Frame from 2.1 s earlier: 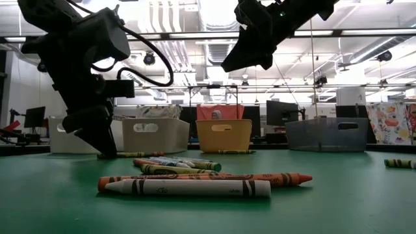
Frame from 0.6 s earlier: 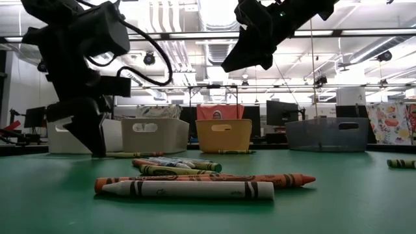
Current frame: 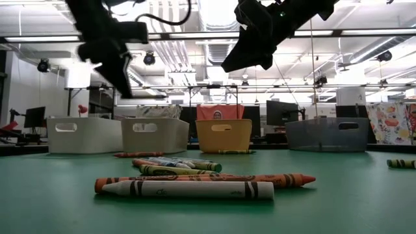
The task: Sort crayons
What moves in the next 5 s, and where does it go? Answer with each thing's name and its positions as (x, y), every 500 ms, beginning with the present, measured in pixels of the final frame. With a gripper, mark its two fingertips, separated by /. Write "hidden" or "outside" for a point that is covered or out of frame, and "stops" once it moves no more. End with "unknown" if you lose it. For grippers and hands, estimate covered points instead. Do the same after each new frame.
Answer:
robot's left gripper: (129, 98)/(129, 98) (136, 100)/(136, 100) (142, 121)/(142, 121) (146, 112)/(147, 113) (170, 72)/(172, 72) (187, 44)/(187, 42) (191, 42)/(191, 40) (195, 39)/(195, 37) (199, 39)/(199, 38) stops
robot's right gripper: (223, 68)/(225, 70) (223, 68)/(225, 70) (223, 68)/(225, 71) (223, 68)/(225, 70) (223, 57)/(225, 62) (278, 62)/(280, 69) (411, 71)/(415, 77) outside outside outside outside

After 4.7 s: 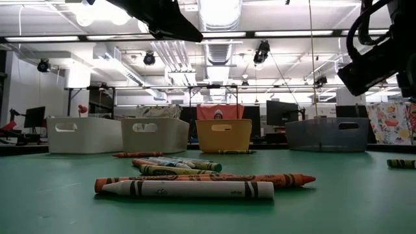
white crayon: hidden hidden hidden (404, 146) (329, 121) (300, 105) hidden hidden hidden hidden hidden
robot's left gripper: (199, 39)/(199, 38) (199, 39)/(199, 38) (199, 40)/(199, 39) (199, 39)/(199, 38) (199, 36)/(200, 35) (195, 36)/(195, 35) (191, 41)/(191, 39) (189, 43)/(189, 42) (187, 47)/(188, 45) (166, 71)/(167, 70) (145, 114)/(145, 114)
robot's right gripper: outside outside outside outside (302, 117)/(302, 117) (286, 99)/(286, 99) (308, 111)/(308, 111) (311, 130)/(312, 130) (308, 132)/(310, 131) (297, 118)/(300, 117) (280, 73)/(284, 74)

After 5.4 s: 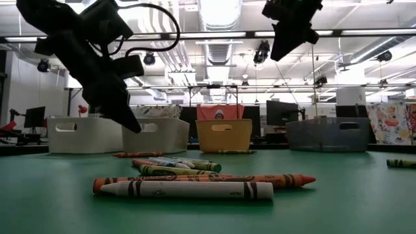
red crayon: (139, 155) (139, 155) (139, 155) (139, 155) (141, 133) (135, 77) (100, 89) (96, 113) hidden hidden hidden
robot's left gripper: (139, 129)/(139, 130) (137, 143)/(138, 145) (140, 157)/(141, 160) (139, 156)/(139, 156) (143, 133)/(143, 133) (137, 78)/(137, 78) (101, 90)/(101, 90) (92, 110)/(94, 111) (100, 104)/(103, 106) (133, 81)/(135, 80) (148, 66)/(150, 65)
robot's right gripper: (272, 59)/(275, 61) (267, 56)/(270, 57) (267, 55)/(269, 56) (267, 55)/(270, 56) (266, 56)/(269, 58) (267, 67)/(269, 69) (264, 72)/(267, 73) (264, 73)/(266, 74) (263, 72)/(266, 74) (265, 66)/(268, 69) (296, 86)/(299, 92)

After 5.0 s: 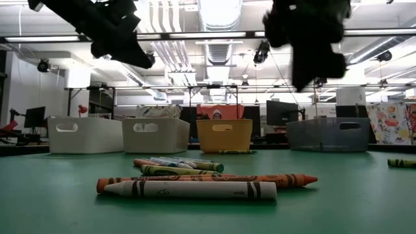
green crayon: (407, 164) (407, 164) (407, 164) (407, 164) (410, 165) (389, 146) (224, 85) (174, 94) hidden hidden hidden
robot's left gripper: (148, 66)/(150, 65) (148, 65)/(150, 65) (147, 64)/(149, 65) (147, 64)/(149, 65) (147, 64)/(150, 64) (149, 61)/(152, 61) (149, 45)/(151, 45) (140, 30)/(142, 29) (140, 32)/(142, 31) (142, 35)/(144, 34) (149, 43)/(151, 41)
robot's right gripper: (296, 86)/(299, 92) outside outside (399, 162)/(400, 161) (403, 170)/(404, 169) (351, 140)/(351, 140) (201, 65)/(201, 65) (175, 71)/(175, 71) (164, 86)/(165, 86) (162, 73)/(167, 76) (194, 55)/(197, 60)

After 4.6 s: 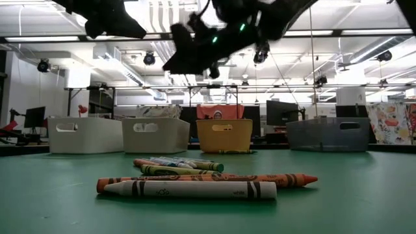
blue crayon: (192, 160) (192, 160) (192, 160) (192, 160) (192, 160) (192, 160) (193, 160) (194, 161) (197, 161) (216, 159) (228, 129)
robot's left gripper: (142, 36)/(144, 34) (152, 47)/(153, 44) (158, 64)/(158, 62) (174, 84)/(171, 83) (179, 134)/(174, 136) (188, 145)/(178, 147) (189, 145)/(179, 148) (188, 158)/(179, 162) (191, 159)/(182, 162) (195, 158)/(192, 159) (205, 138)/(205, 138)
robot's right gripper: (165, 68)/(170, 71) (206, 54)/(209, 59) (288, 65)/(283, 70) (348, 107)/(341, 109) (338, 117)/(330, 119) (328, 117)/(322, 118) (323, 115)/(317, 117) (321, 115)/(315, 117) (316, 115)/(311, 116) (312, 114)/(308, 115) (293, 106)/(290, 107)

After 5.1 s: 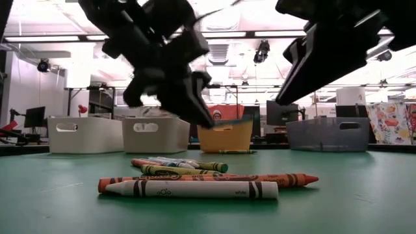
robot's left gripper: (209, 125)/(209, 125) (200, 22)/(200, 22) outside outside (195, 7)/(195, 7) (195, 9)/(195, 5) (184, 26)/(186, 17) (172, 43)/(175, 34) (173, 54)/(176, 46) (172, 52)/(174, 44) (172, 51)/(175, 42)
robot's right gripper: (284, 103)/(281, 104) (246, 64)/(246, 65) outside outside outside outside (206, 61)/(206, 61) (220, 115)/(224, 114) (213, 93)/(218, 93) (246, 96)/(246, 97) (263, 134)/(265, 133)

